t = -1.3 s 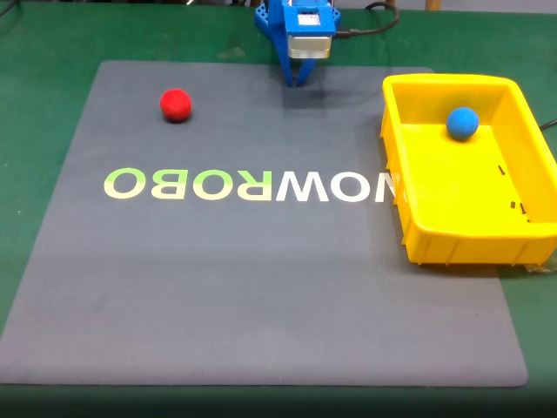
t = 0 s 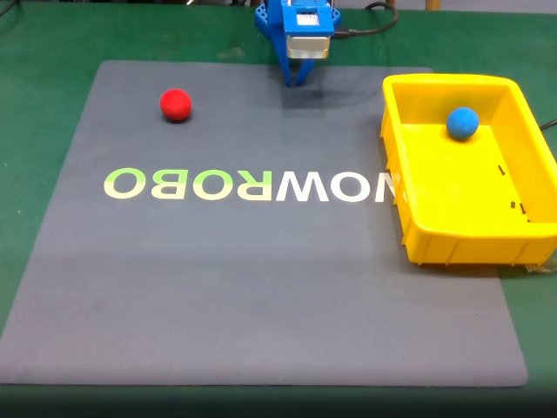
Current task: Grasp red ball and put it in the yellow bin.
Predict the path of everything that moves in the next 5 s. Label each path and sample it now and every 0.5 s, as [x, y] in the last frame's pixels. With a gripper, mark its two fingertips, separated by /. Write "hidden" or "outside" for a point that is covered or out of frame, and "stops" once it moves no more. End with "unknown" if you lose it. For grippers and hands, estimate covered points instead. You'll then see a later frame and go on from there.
red ball: [176, 104] [176, 104] [176, 104] [176, 104] [176, 104] [172, 103] [168, 102] [164, 101] [174, 84] [209, 69] [342, 59]
blue robot gripper: [289, 85]/[298, 85] [277, 76]/[311, 79] [255, 71]/[304, 78] [219, 74]/[267, 86] [182, 76]/[229, 94] [168, 82]/[208, 102] [159, 89]/[191, 110] [151, 95]/[178, 117] [160, 81]/[188, 101] [193, 71]/[223, 86] [326, 73]/[360, 74]

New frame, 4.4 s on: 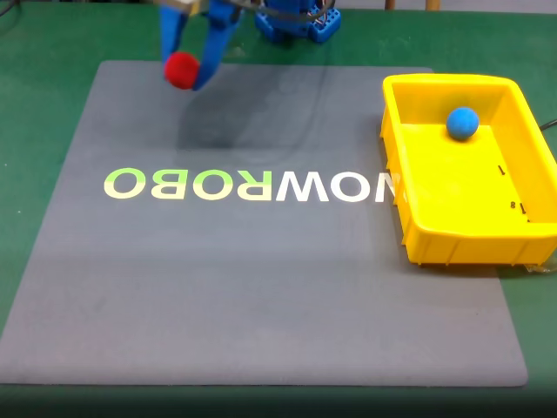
red ball: [182, 71] [315, 61] [421, 64] [481, 85] [487, 99] [502, 180] [500, 179] stops
blue robot gripper: [166, 71]/[196, 89] [300, 72]/[333, 76] [406, 82]/[440, 76] [468, 103]/[500, 94] [478, 109]/[516, 97] [478, 108]/[527, 91] [399, 75]/[429, 64] [320, 41]/[331, 38] [298, 58]/[306, 56] [291, 86]/[299, 84] [295, 88]/[304, 88]

